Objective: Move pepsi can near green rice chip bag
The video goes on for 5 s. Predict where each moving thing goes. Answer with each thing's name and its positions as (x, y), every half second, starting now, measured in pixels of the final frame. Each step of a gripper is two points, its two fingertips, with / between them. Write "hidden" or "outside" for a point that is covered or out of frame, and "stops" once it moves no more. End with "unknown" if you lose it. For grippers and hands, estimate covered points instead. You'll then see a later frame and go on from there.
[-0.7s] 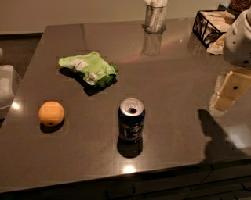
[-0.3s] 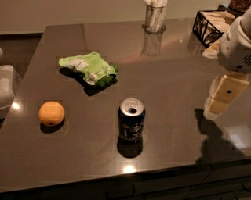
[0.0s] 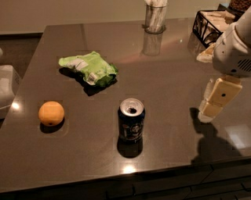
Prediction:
dark blue pepsi can: (131, 120) (131, 120) (131, 120) (131, 120) (131, 120) (131, 120) (132, 114) (133, 94) (133, 79) (130, 71) (124, 72)
robot gripper: (203, 120)/(198, 58) (186, 124)/(180, 65) (168, 130)/(160, 71) (153, 138)/(142, 78) (146, 147)/(132, 86) (134, 135)/(125, 98) (130, 125)/(125, 96) (130, 102)/(128, 77) (129, 86)/(130, 63) (126, 76)/(129, 56) (119, 77)/(122, 57)

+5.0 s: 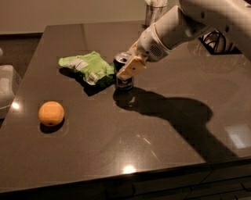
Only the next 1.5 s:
robot gripper: (119, 77)/(122, 57) (118, 79)/(122, 58) (117, 81)/(122, 58) (117, 82)/(122, 59)

